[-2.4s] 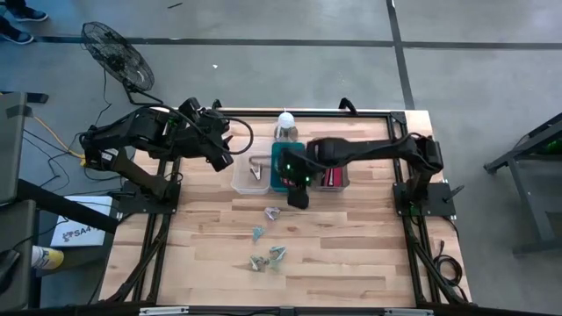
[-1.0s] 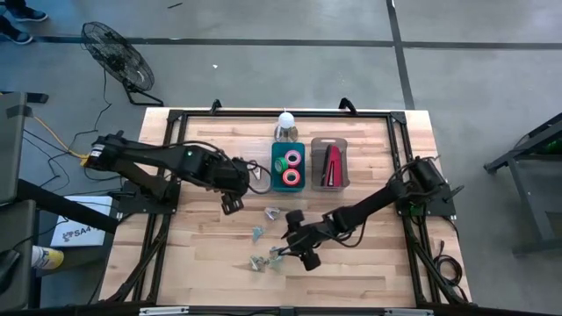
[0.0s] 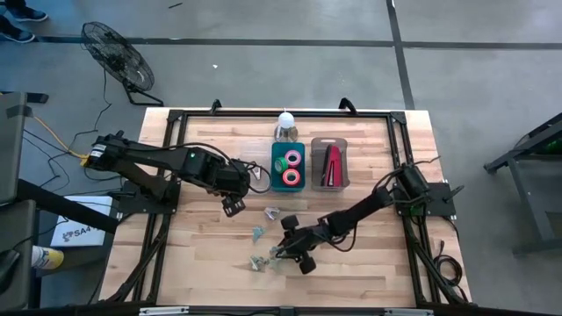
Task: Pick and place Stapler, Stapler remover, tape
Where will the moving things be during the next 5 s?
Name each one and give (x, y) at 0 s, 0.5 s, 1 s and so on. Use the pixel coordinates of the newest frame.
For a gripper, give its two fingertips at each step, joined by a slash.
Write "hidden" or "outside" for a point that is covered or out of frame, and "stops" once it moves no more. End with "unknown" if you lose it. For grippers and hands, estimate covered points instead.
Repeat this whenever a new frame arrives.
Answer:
teal staple remover: (277, 253) (278, 236) (280, 220) (284, 204) (291, 190) (289, 190) (287, 187) (287, 188) (282, 182) hidden hidden
robot's left gripper: (230, 183)/(237, 196) (230, 183)/(238, 196) (247, 185)/(253, 198) (277, 186)/(278, 202) (284, 180)/(285, 197) (286, 177)/(288, 194) (286, 182)/(287, 193) (286, 186)/(287, 192) (284, 182)/(285, 188) (255, 168)/(257, 173) (249, 158)/(250, 163)
robot's right gripper: (282, 257)/(278, 247) (280, 252)/(279, 248) (284, 230)/(284, 225) (289, 200)/(289, 195) (292, 195)/(293, 191) (290, 196)/(290, 191) (288, 192)/(289, 187) (288, 194)/(289, 189) (288, 201)/(290, 183) (309, 197)/(311, 180) (309, 185)/(314, 169)

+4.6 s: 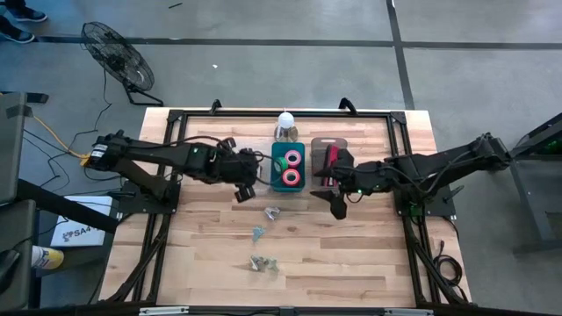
robot's left gripper: (250, 165)/(252, 170) (248, 159)/(249, 163) (246, 156)/(248, 160) (252, 149)/(255, 151) (252, 147)/(256, 148) (251, 151)/(256, 152) (251, 155)/(256, 156) (249, 157)/(260, 159) (250, 148)/(261, 153) (251, 142)/(261, 149) (249, 172)/(257, 181)
robot's right gripper: (310, 194)/(313, 177) (309, 184)/(315, 168) (309, 181)/(316, 167) (310, 177)/(317, 164) (310, 176)/(317, 163) (310, 177)/(317, 163) (309, 178)/(317, 164) (309, 180)/(316, 166) stops

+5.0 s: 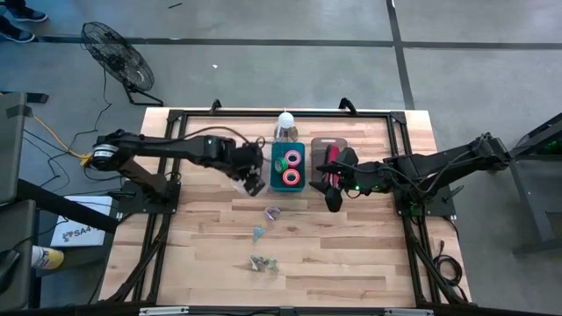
robot's left gripper: (249, 172)/(257, 181) (245, 204)/(254, 213) (246, 213)/(256, 221) (250, 220)/(260, 228) (253, 224)/(263, 232) (251, 224)/(262, 231) stops
robot's right gripper: (309, 183)/(316, 169) (309, 186)/(315, 172) (323, 200)/(327, 185) (343, 205)/(345, 192) (343, 195)/(345, 184) (348, 190)/(349, 179) (351, 191)/(352, 179) (347, 181)/(349, 170) stops

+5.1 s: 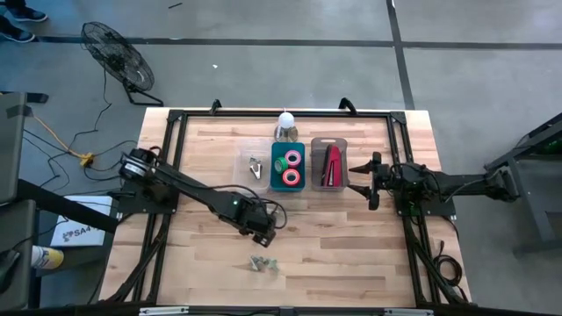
robot's left gripper: (250, 228)/(261, 235) (249, 233)/(260, 241) (254, 233)/(258, 237) (253, 235)/(256, 237) (246, 213)/(249, 215) (246, 189)/(249, 191) (246, 172)/(248, 175) (245, 166)/(245, 170) stops

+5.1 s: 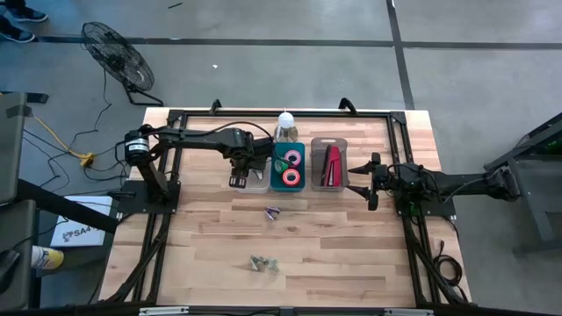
robot's left gripper: (244, 164)/(243, 171) (251, 165)/(251, 175) (266, 190)/(259, 200) (271, 201)/(262, 212) (277, 202)/(267, 214) (275, 207)/(266, 219) (276, 209)/(270, 216) (275, 216)/(272, 220) (282, 213)/(280, 217) (276, 194)/(274, 199) (258, 178)/(257, 183)

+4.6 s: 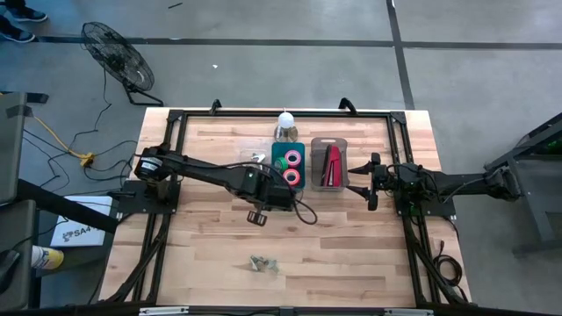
robot's left gripper: (273, 193)/(271, 198) (255, 173)/(254, 178) (242, 158)/(242, 163) (245, 164)/(247, 168) (246, 168)/(249, 171) (244, 158)/(247, 161) (242, 157)/(250, 162) (243, 164)/(251, 170) (246, 172)/(253, 181) (249, 194)/(252, 205) (251, 221)/(251, 234)

